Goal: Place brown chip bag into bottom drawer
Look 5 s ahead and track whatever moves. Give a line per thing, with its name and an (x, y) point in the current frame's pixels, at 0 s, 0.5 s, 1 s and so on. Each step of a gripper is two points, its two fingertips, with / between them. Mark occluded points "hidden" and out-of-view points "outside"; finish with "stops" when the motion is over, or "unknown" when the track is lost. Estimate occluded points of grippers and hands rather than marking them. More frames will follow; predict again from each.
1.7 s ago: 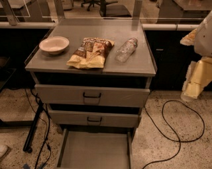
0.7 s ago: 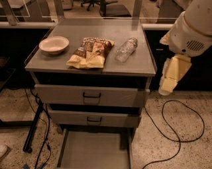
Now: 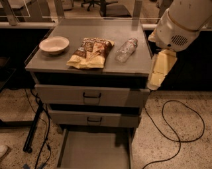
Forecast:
robot gripper: (152, 88)/(149, 39) (133, 70)/(133, 26) (123, 64)/(124, 23) (116, 64)/(118, 25) (110, 64)/(112, 27) (102, 66)/(105, 30) (95, 68)/(98, 32) (92, 69)/(95, 34) (88, 67)/(91, 33) (85, 65)/(89, 33) (86, 68)/(90, 36)

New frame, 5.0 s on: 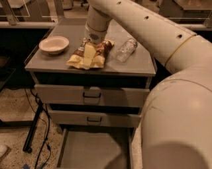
brown chip bag: (91, 53) (91, 53) (91, 54) (92, 53) (93, 51) (93, 50) (94, 49) (95, 49) (96, 46) (95, 48) (96, 57)
robot gripper: (86, 68)/(90, 36) (87, 73)/(91, 41) (88, 73)/(92, 46) (89, 70)/(92, 51) (90, 67)/(92, 57) (91, 65)/(92, 59) (92, 63)/(92, 58) (94, 59)/(95, 55) (96, 53)/(96, 49) (96, 55)/(95, 51) (97, 64)/(97, 60)

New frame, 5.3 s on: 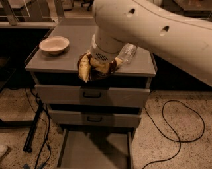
brown chip bag: (97, 66) (98, 78) (95, 91) (95, 103) (95, 115) (94, 119) (90, 133) (87, 139) (87, 139) (87, 146) (86, 153)
robot gripper: (99, 71)/(98, 68) (99, 83)/(99, 79) (97, 96)/(96, 92) (97, 107)/(97, 104) (97, 119)/(97, 115) (96, 124)/(95, 120) (92, 137)/(91, 134) (90, 143)/(89, 140) (89, 144)/(89, 140) (88, 150)/(87, 147) (86, 156)/(86, 153)

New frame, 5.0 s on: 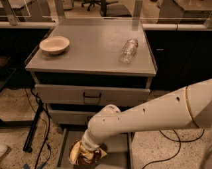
brown chip bag: (86, 153) (86, 153) (86, 152) (87, 153) (88, 153) (89, 153) (90, 152) (92, 151) stops
robot gripper: (86, 156)/(86, 153) (86, 156)/(86, 153) (86, 155)/(86, 153) (87, 156)/(87, 154) (88, 156)/(88, 153) (89, 155)/(89, 153) (90, 154)/(90, 152) (92, 153)/(91, 151) stops

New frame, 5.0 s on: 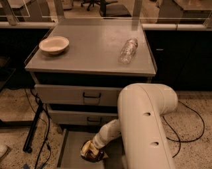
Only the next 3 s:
brown chip bag: (93, 151) (92, 152) (92, 153) (92, 154) (92, 154) (91, 155) (88, 158)
robot gripper: (92, 153)/(91, 151) (92, 154)/(91, 152) (91, 155)/(91, 153) (91, 156)/(90, 154) (91, 156)/(90, 154) (89, 157)/(91, 152) (83, 161)/(92, 149)

